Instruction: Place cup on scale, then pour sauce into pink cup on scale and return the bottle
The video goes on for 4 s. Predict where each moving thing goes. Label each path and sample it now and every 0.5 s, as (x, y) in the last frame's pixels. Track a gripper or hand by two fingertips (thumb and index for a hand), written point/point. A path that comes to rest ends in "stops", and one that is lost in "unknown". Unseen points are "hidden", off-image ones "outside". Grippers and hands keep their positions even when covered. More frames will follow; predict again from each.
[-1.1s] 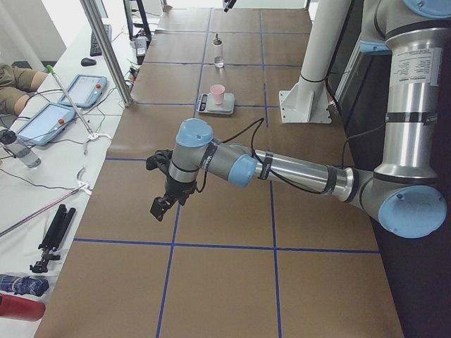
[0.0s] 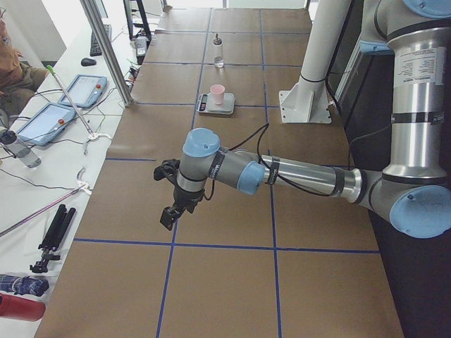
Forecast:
reacher stick with green handle: (75, 106) (75, 106) (75, 106) (75, 106) (75, 106) (75, 106) (75, 106) (62, 70) (51, 36)
hand on the left: outside outside outside (38, 88)/(36, 94) (43, 81)/(43, 87) (47, 74)/(51, 81) (52, 66)/(58, 75) (48, 64)/(55, 70) (44, 61)/(51, 65)
robot's left gripper: (169, 228)/(189, 212) (186, 238)/(204, 220) (202, 250)/(217, 229) (206, 251)/(220, 229) (206, 250)/(220, 228) (207, 252)/(219, 229) (212, 249)/(217, 223) stops

